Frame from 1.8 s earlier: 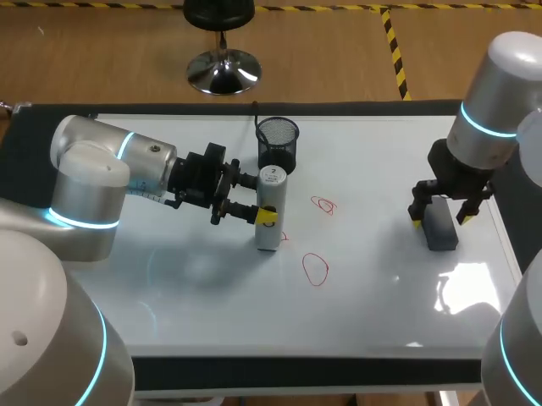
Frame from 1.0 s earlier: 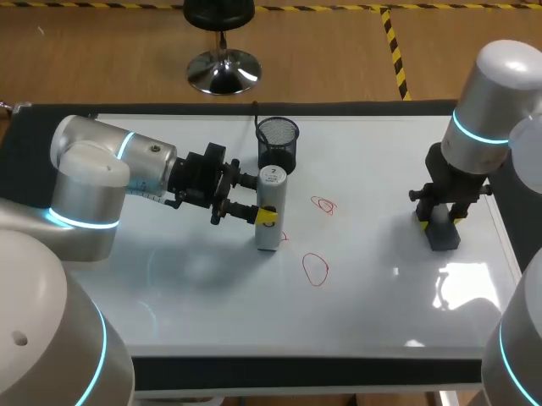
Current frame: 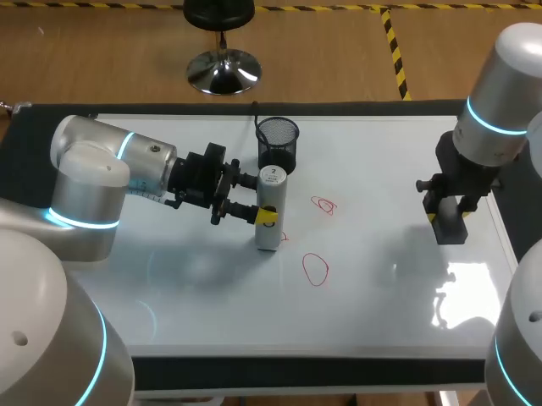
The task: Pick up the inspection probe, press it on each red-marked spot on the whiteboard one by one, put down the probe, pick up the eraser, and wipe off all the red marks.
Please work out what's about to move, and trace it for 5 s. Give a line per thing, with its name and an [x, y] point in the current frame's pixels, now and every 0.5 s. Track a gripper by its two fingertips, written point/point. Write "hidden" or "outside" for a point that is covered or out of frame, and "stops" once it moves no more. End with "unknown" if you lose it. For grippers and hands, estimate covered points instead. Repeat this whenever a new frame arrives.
white cylindrical inspection probe: [270, 209] [271, 210] [272, 205] [260, 194] [235, 194] [205, 198] [174, 204] [158, 204] stops
black whiteboard eraser: [447, 215] [447, 215] [447, 215] [447, 215] [447, 215] [447, 215] [447, 215] [447, 215] [447, 215] [434, 222] [415, 229]
robot's left gripper: [282, 196]/[278, 215] [282, 196]/[278, 215] [286, 191]/[281, 211] [274, 178]/[269, 198] [251, 174]/[245, 195] [216, 181]/[211, 203] [184, 189]/[180, 211] [167, 186]/[163, 208] stops
robot's right gripper: [430, 219]/[453, 218] [430, 219]/[453, 219] [430, 219]/[453, 219] [430, 219]/[453, 219] [430, 219]/[453, 219] [430, 219]/[453, 219] [430, 219]/[453, 219] [430, 219]/[453, 219] [430, 219]/[453, 219] [424, 223]/[447, 223] [400, 233]/[423, 232]

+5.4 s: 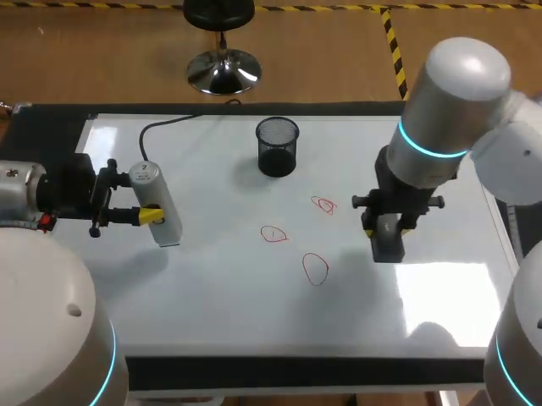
black whiteboard eraser: [386, 231] [352, 233] [322, 237] [295, 239] [270, 237] [257, 235] [256, 233] [252, 235] [247, 236] [246, 237] [257, 236]
robot's right gripper: [370, 234]/[394, 234] [336, 236]/[360, 236] [308, 239]/[332, 238] [281, 241]/[305, 240] [255, 240]/[279, 238] [243, 240]/[267, 239] [241, 238]/[265, 237] [240, 239]/[264, 240] [239, 241]/[262, 243] [230, 239]/[253, 241] [234, 241]/[257, 242]

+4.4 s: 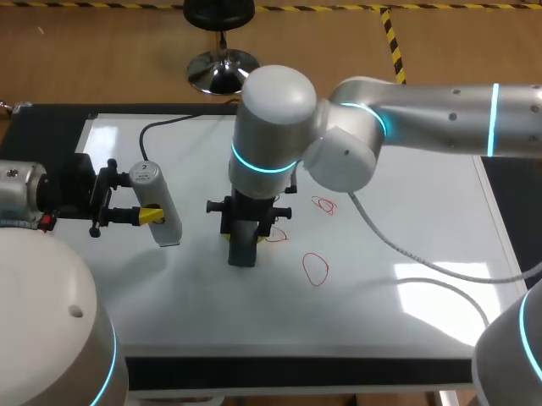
black whiteboard eraser: [244, 238] [255, 237] [266, 236] [270, 231] [264, 226] [238, 234] [235, 240] [247, 238] [264, 235] [282, 231] [304, 223]
robot's right gripper: [231, 238]/[254, 240] [232, 241]/[254, 242] [250, 239]/[272, 241] [274, 234]/[296, 237] [252, 226]/[276, 228] [226, 235]/[249, 236] [223, 245]/[246, 245] [237, 242]/[260, 243] [257, 242]/[279, 244] [273, 237]/[296, 239] [289, 226]/[312, 229]

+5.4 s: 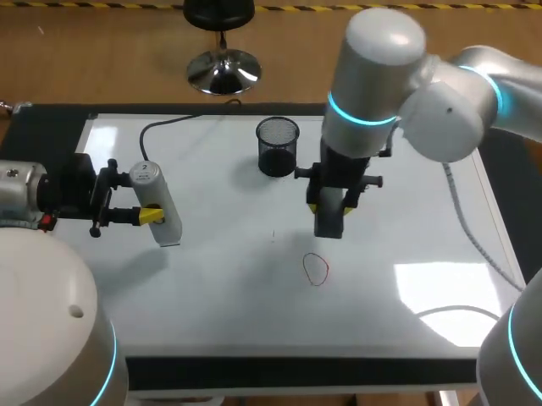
white cylindrical inspection probe: [156, 204] [156, 204] [156, 204] [156, 204] [160, 204] [181, 202] [207, 201] [234, 207] [257, 216] [280, 222] [294, 225]
black whiteboard eraser: [330, 207] [358, 213] [384, 227] [399, 234] [406, 237] stops
robot's left gripper: [166, 186]/[163, 208] [166, 186]/[163, 208] [166, 186]/[163, 208] [166, 186]/[163, 208] [166, 186]/[163, 208] [178, 188]/[175, 210] [221, 183]/[216, 203] [248, 194]/[242, 214] [270, 200]/[266, 221] [294, 206]/[289, 227] [316, 209]/[312, 231]
robot's right gripper: [315, 211]/[339, 214] [343, 218]/[367, 219] [367, 231]/[392, 232] [387, 238]/[412, 240] stops

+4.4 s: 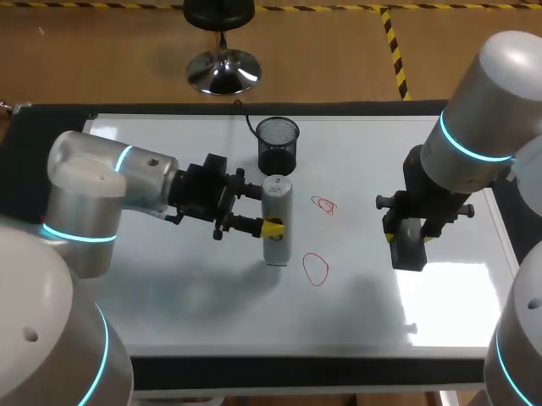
white cylindrical inspection probe: [277, 221] [291, 225] [306, 229] [315, 232] [318, 233] [320, 235] [320, 236] stops
robot's left gripper: [289, 205]/[284, 225] [313, 209]/[309, 230] [327, 213]/[323, 236] [325, 219]/[322, 241] [324, 222]/[321, 244] [330, 222]/[327, 243] [331, 223]/[329, 244] stops

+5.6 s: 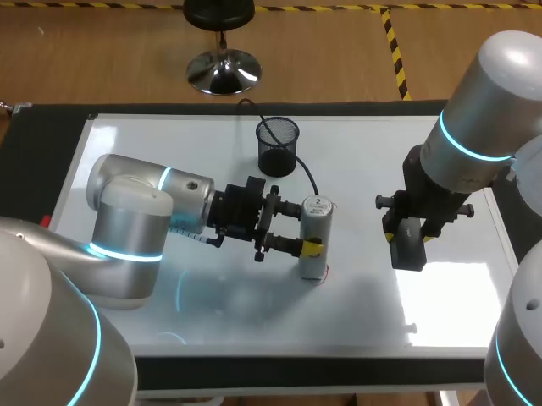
white cylindrical inspection probe: [315, 238] [315, 228] [312, 220] [298, 217] [259, 216] [219, 216] [188, 220] stops
black whiteboard eraser: [406, 237] [406, 237] [406, 237] [406, 237] [406, 237] [406, 237] [406, 237] [406, 239] [392, 250] [365, 263] [340, 262]
robot's left gripper: [327, 223]/[324, 245] [328, 213]/[325, 236] [325, 204]/[322, 228] [311, 200]/[308, 225] [275, 199]/[271, 223] [232, 198]/[229, 223] [200, 201]/[198, 227] stops
robot's right gripper: [389, 239]/[414, 241] [389, 239]/[414, 241] [389, 239]/[414, 241] [389, 239]/[414, 241] [389, 239]/[414, 241] [389, 239]/[414, 241] [389, 239]/[414, 241] [389, 239]/[414, 241] [374, 251]/[399, 253] [348, 261]/[373, 264] [319, 263]/[343, 266]

